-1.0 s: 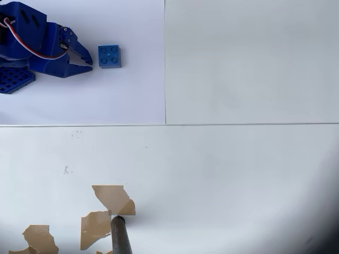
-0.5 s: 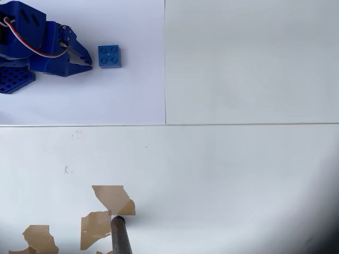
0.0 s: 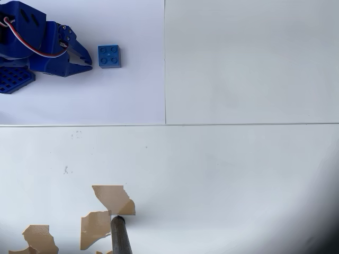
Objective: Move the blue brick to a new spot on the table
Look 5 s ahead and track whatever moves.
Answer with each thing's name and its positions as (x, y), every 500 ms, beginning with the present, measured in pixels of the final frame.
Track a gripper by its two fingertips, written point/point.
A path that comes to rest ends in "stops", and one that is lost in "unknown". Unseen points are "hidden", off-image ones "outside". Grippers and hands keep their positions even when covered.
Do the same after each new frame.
blue brick: (109, 57) (109, 57) (109, 57) (109, 57) (109, 57) hidden hidden hidden hidden hidden (206, 53)
gripper: (92, 67)/(92, 66) (89, 69)/(90, 68) (84, 61)/(84, 38) (108, 71)/(111, 37) (114, 72)/(116, 49) (128, 69)/(131, 55) (176, 68)/(181, 54) (212, 58)/(217, 43) (213, 62)/(218, 49) (212, 66)/(227, 31) (151, 44)/(158, 17)

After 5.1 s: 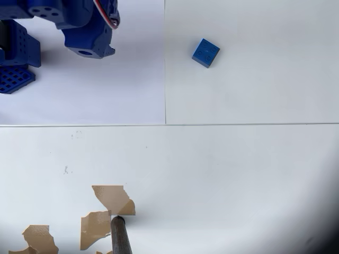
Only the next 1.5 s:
gripper: (119, 48)/(123, 28) (84, 61)/(84, 60) (87, 68)/(87, 68) (88, 72)/(88, 71)

